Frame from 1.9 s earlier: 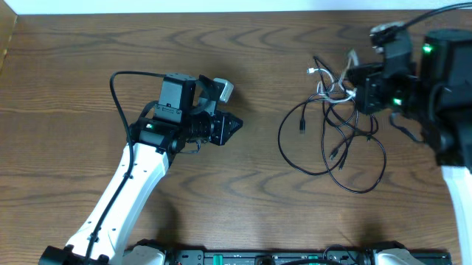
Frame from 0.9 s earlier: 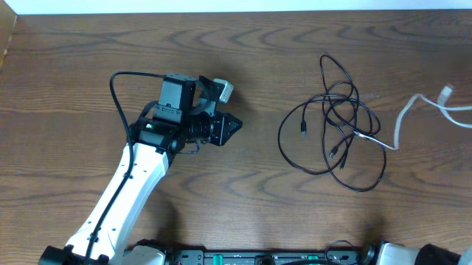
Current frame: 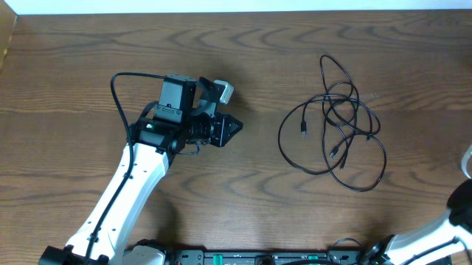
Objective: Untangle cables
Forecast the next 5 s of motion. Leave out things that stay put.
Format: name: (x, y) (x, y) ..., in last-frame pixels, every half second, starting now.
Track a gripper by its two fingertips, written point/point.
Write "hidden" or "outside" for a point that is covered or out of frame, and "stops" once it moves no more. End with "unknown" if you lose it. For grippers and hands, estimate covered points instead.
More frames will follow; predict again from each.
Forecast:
white cable: (468, 162) hidden hidden (459, 153) (459, 153) (459, 153) (459, 153) (459, 153) (459, 153) (459, 153) hidden
black cable: (327, 130) (327, 130) (327, 130) (327, 130) (327, 130) (327, 130) (327, 130) (327, 130) (317, 127) (266, 121) (260, 126)
black cable: (348, 127) (348, 127) (348, 127) (348, 127) (348, 127) (348, 127) (348, 127) (348, 127) (342, 125) (282, 116) (284, 105)
robot's left gripper: (237, 123)/(242, 125) (237, 122)/(242, 124) (240, 118)/(244, 120) (240, 118)/(245, 120) (238, 112)/(243, 115) (211, 110)/(216, 112) (210, 112)/(216, 113) (210, 113)/(216, 115) (210, 116)/(216, 117) (210, 120)/(216, 122) (219, 123)/(224, 126)
robot's right gripper: outside outside outside outside (413, 52)/(445, 58) (340, 100)/(366, 99) (323, 125)/(348, 123) (332, 128)/(351, 126) (329, 130)/(329, 130) (299, 74)/(299, 74) (308, 11)/(308, 11)

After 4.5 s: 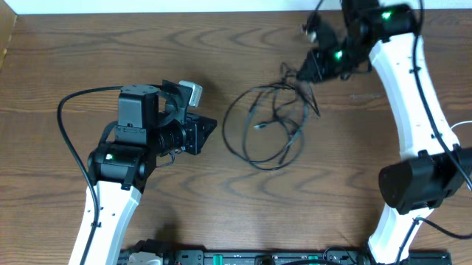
black cable: (266, 121) (260, 126) (253, 132) (252, 130) (250, 131) (246, 129) (219, 137) (168, 149) (173, 144) (202, 119) (193, 121)
black cable: (282, 116) (284, 105) (285, 93) (288, 84) (288, 87) (281, 86) (258, 105) (198, 124) (199, 122) (226, 101) (221, 99)
robot's left gripper: (210, 120)/(216, 122) (219, 123)/(224, 126) (253, 112)/(259, 121) (262, 107)/(270, 119) (262, 97)/(273, 110) (266, 105)/(266, 106) (215, 95)/(216, 95) (166, 93)/(168, 94) (175, 87)/(177, 87) (206, 62)/(207, 62) (205, 56)/(206, 57)
robot's right gripper: (299, 74)/(299, 74) (308, 11)/(308, 11) (288, 21)/(288, 21) (288, 24)/(288, 24) (286, 26)/(286, 26) (287, 29)/(287, 29) (332, 30)/(332, 30) (400, 46)/(400, 46) (310, 76)/(314, 74) (258, 110)/(262, 105) (247, 119)/(247, 119)

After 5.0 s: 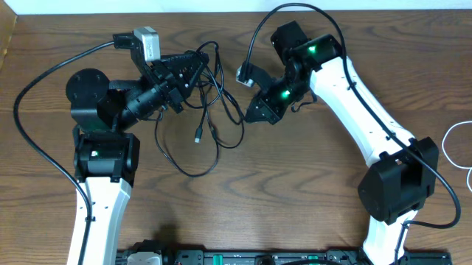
black cable: (193, 121) (189, 122) (204, 140) (206, 140) (206, 140) (210, 136) (225, 124) (246, 107) (266, 102) (258, 97) (248, 102)
black cable: (221, 99) (223, 96) (233, 116) (239, 118) (240, 116) (243, 110) (258, 102) (283, 92) (315, 92) (355, 102) (375, 113)
robot's left gripper: (205, 56)/(206, 57) (213, 68)/(214, 69) (218, 74)/(219, 75) (228, 77)/(229, 77) (228, 73)/(229, 74) (228, 76)/(229, 76) (225, 119)/(226, 119) (215, 120)/(216, 121) (210, 114)/(211, 114) (139, 83)/(140, 83) (62, 90)/(63, 89)
robot's right gripper: (247, 119)/(247, 119) (246, 100)/(251, 95) (249, 83)/(257, 79) (233, 96)/(238, 93) (240, 102)/(244, 100) (244, 101)/(244, 101) (265, 79)/(265, 79) (319, 47)/(319, 47) (373, 48)/(373, 48) (460, 70)/(460, 70) outside

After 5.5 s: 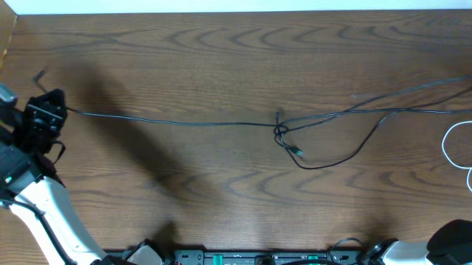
black cable: (251, 114) (273, 114) (267, 122) (265, 131) (264, 131) (265, 130) (267, 122) (273, 115) (274, 112) stops
black cable: (380, 121) (353, 114) (322, 113) (313, 124) (311, 124) (310, 124) (311, 125) (316, 124) stops
robot's left gripper: (60, 92)/(60, 91) (139, 75)/(140, 74) (206, 83)/(208, 83) (230, 90)/(233, 91) (230, 89)/(250, 95) (246, 82)/(265, 86) (250, 72)/(268, 77) (231, 52)/(248, 57) (214, 45)/(229, 48) (216, 47)/(231, 51) (217, 48)/(232, 52)
robot's right gripper: outside (424, 57)/(424, 57) (350, 52)/(350, 52) (317, 63)/(317, 63) (311, 64)/(311, 64) (305, 66)/(305, 66) (310, 66)/(331, 66) (298, 97)/(318, 94) (277, 138)/(287, 135) (273, 161)/(282, 159) (274, 158)/(274, 158)

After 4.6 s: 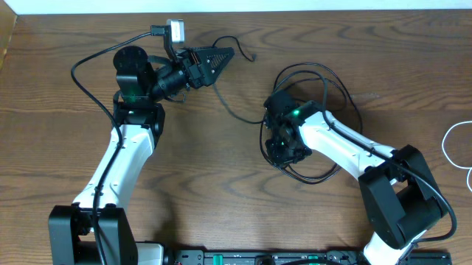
black cable: (273, 110) (273, 110) (276, 99) (261, 112) stops
black cable: (317, 124) (317, 122) (310, 112) (311, 113) (315, 110) (314, 110) (311, 111) (310, 105) (309, 99) (302, 99) (295, 102)
robot's left gripper: (217, 48)/(231, 51) (217, 50)/(232, 53) (217, 57)/(233, 59) (217, 68)/(233, 69) (222, 79)/(238, 82) (225, 81)/(241, 84) (225, 82)/(241, 86) (225, 88)/(241, 92) (225, 91)/(241, 94) (224, 90)/(240, 93) (206, 82)/(222, 83)
robot's right gripper: (274, 162)/(283, 160) (270, 156)/(270, 156) (261, 133)/(261, 133) (306, 95)/(306, 95) (350, 86)/(350, 86) (335, 94)/(335, 94) (321, 111)/(321, 111) (322, 91)/(322, 91) (354, 30)/(354, 30) (294, 44)/(294, 44) (283, 43)/(283, 43)

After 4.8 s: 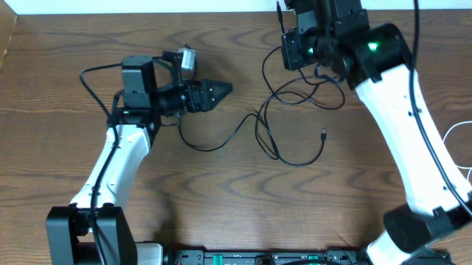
robot's left gripper: (213, 84)/(230, 86) (206, 82)/(222, 83) (208, 84)/(223, 86) (209, 88)/(224, 88) (209, 92)/(224, 91) (209, 92)/(224, 91) (209, 94)/(224, 94) (209, 94)/(224, 94) (209, 95)/(225, 95) (210, 98)/(225, 98) (210, 99)/(225, 99)
robot's right gripper: (285, 44)/(285, 44) (280, 50)/(316, 38) (314, 51)/(348, 47) (319, 78)/(348, 82) (329, 99)/(355, 105) (329, 103)/(344, 106) (329, 104)/(341, 107) (331, 105)/(340, 107) (334, 95)/(345, 97) (327, 93)/(337, 94) (326, 98)/(335, 100)

